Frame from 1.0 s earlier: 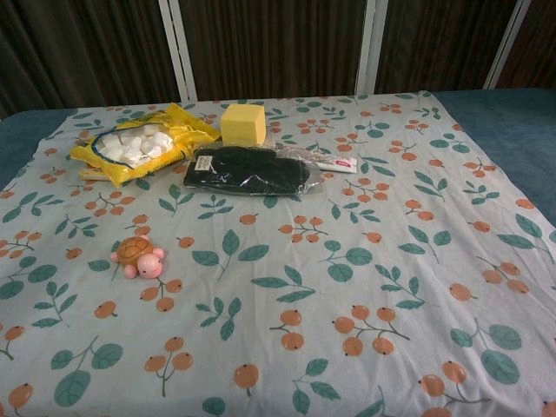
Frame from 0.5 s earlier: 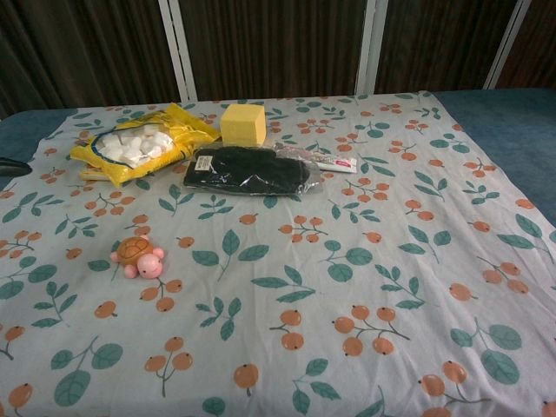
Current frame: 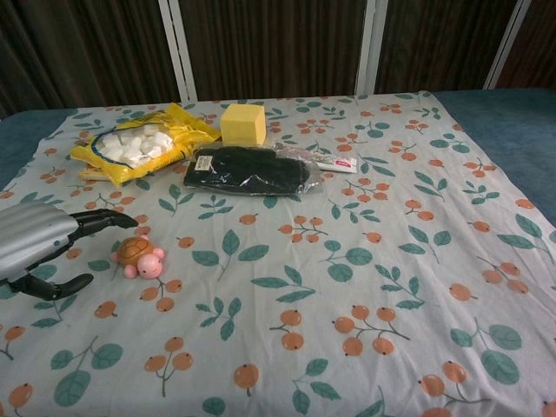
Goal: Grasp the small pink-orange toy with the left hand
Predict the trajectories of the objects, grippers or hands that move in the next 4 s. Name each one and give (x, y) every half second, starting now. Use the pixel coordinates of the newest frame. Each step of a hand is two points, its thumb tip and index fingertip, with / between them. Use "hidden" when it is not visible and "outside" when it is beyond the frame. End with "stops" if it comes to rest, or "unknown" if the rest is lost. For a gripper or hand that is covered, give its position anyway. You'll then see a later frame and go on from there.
left robot hand: (92, 277)/(138, 224) (113, 275)/(148, 241) (128, 259)/(145, 242) (131, 258)/(158, 232) (134, 262)/(158, 240) (138, 255)/(149, 242) (134, 258)/(155, 226) (129, 267)/(171, 202) outside

